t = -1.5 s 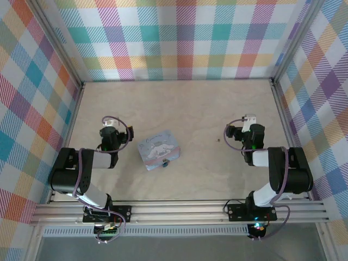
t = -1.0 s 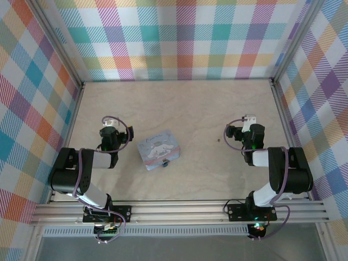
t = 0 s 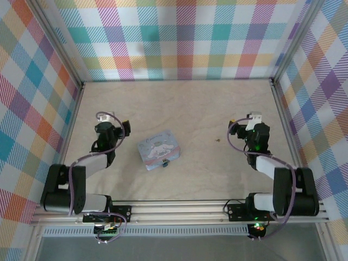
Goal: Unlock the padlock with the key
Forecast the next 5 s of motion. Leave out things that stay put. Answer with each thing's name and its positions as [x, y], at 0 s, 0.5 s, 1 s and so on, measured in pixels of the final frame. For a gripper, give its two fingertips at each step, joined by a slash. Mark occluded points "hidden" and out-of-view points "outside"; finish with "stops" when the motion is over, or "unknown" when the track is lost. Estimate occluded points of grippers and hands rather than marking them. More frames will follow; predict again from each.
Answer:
robot's left gripper: [105, 124]/[124, 122] [108, 116]/[125, 109] [128, 128]/[142, 120] [140, 130]/[155, 124] stops
robot's right gripper: [234, 120]/[252, 121] [236, 123]/[254, 128] [219, 141]/[234, 146] [206, 152]/[221, 154] [205, 145]/[219, 145] [208, 138]/[221, 137] [208, 139]/[219, 139] [210, 140]/[218, 140] [213, 141]/[217, 141] [213, 143]/[214, 143] [215, 138]/[215, 138]

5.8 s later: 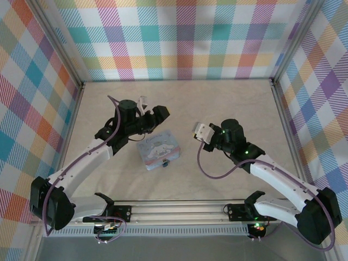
small metal key: hidden hidden hidden hidden hidden hidden [183, 129] [185, 135] stops
robot's left gripper: [162, 121]/[170, 113] [178, 124]/[183, 120] [181, 126]/[186, 122] [183, 126]/[185, 123] [185, 125]/[185, 124] [184, 126]/[184, 126] [179, 125]/[179, 125] [183, 133]/[183, 133] [184, 135]/[184, 135] stops
robot's right gripper: [194, 133]/[194, 132] [190, 132]/[190, 132] [189, 127]/[189, 127] [187, 127]/[187, 127] [187, 126]/[187, 126] [186, 133]/[189, 127] [193, 143]/[198, 131] [189, 147]/[191, 136] [188, 144]/[188, 139] [188, 142]/[188, 141] [187, 141]/[187, 141]

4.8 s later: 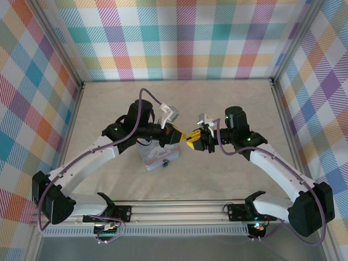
small metal key: [186, 138] [185, 137] hidden hidden hidden hidden [180, 123] [181, 124] [183, 130] stops
robot's left gripper: [185, 135]/[185, 135] [180, 128]/[184, 131] [173, 123]/[177, 121] [174, 129]/[177, 123] [177, 129]/[179, 125] [180, 127]/[180, 127] [177, 123]/[177, 123] [180, 120]/[180, 120] [183, 125]/[183, 126] stops
robot's right gripper: [187, 142]/[187, 140] [187, 139]/[187, 139] [189, 132]/[189, 132] [187, 128]/[187, 128] [184, 129]/[184, 129] [184, 128]/[184, 128] [184, 137]/[189, 128] [191, 141]/[195, 129] [187, 141]/[187, 130] [185, 135]/[184, 129] [183, 133]/[183, 131]

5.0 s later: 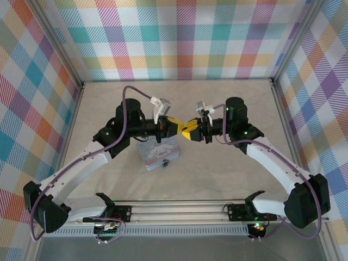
small metal key: [183, 130] [184, 130] [188, 131] [193, 134] [194, 133] [196, 136] [198, 139] [198, 142] [192, 142] [185, 132] [187, 130]
light blue cartoon tin box: [159, 150] [159, 150] [159, 150] [159, 150] [161, 149] [169, 144] [177, 139] [182, 134] stops
small teal padlock: [165, 164] [165, 164] [165, 164] [165, 164] [167, 163] [171, 159] [175, 153] [177, 147] [177, 146] [177, 146] hidden
robot's left gripper: [183, 126]/[183, 126] [180, 123]/[184, 127] [144, 119]/[160, 116] [126, 153]/[141, 141] [139, 152]/[151, 143] [150, 141]/[158, 137] [163, 129]/[171, 129] [166, 122]/[176, 123] [152, 117]/[165, 120] [155, 145]/[167, 146] [170, 148]/[180, 150]
robot's right gripper: [183, 133]/[182, 130] [184, 132]/[184, 132] [191, 135]/[192, 135] [195, 137]/[195, 136] [196, 136]/[196, 136] [198, 137]/[198, 137] [202, 143]/[202, 143] [201, 145]/[201, 145] [194, 144]/[194, 144] [186, 134]/[186, 134] [187, 134]/[187, 134]

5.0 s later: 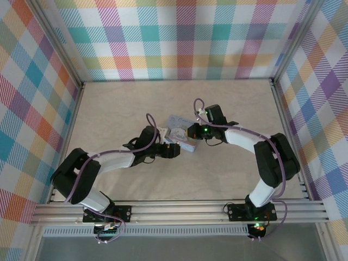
small metal key: [187, 130] [186, 130] [186, 130] [186, 130] [186, 130] [186, 130] [186, 130] [188, 131] [194, 137] [195, 149] [193, 154]
robot's left gripper: [170, 148]/[180, 150] [172, 147]/[181, 149] [173, 147]/[181, 149] [174, 146]/[181, 148] [177, 147]/[182, 148] [177, 147]/[182, 149] [178, 147]/[182, 148] [179, 147]/[182, 148] [181, 148]/[183, 148] [183, 146]/[186, 145] [185, 145]/[187, 143]
robot's right gripper: [187, 134]/[187, 134] [187, 134]/[187, 134] [187, 134]/[187, 134] [187, 134]/[187, 134] [187, 135]/[187, 135] [187, 135]/[187, 135] [187, 135]/[187, 135] [189, 135]/[189, 135] [197, 137]/[197, 137] [198, 155]/[198, 154] [195, 157]/[195, 157]

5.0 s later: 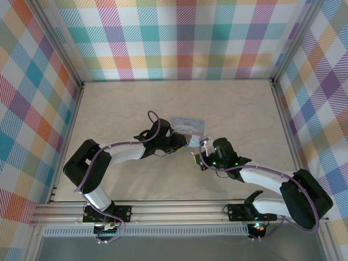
small metal key: [193, 154] [192, 152] [191, 149] [190, 148] [189, 148] [188, 147] [187, 146] stops
robot's right gripper: [195, 157]/[195, 156] [193, 154]/[193, 154] [192, 151]/[192, 151] [192, 151]/[192, 151] [191, 150]/[191, 150] [190, 149]/[190, 149] [189, 149]/[189, 149] [188, 147]/[188, 147] stops

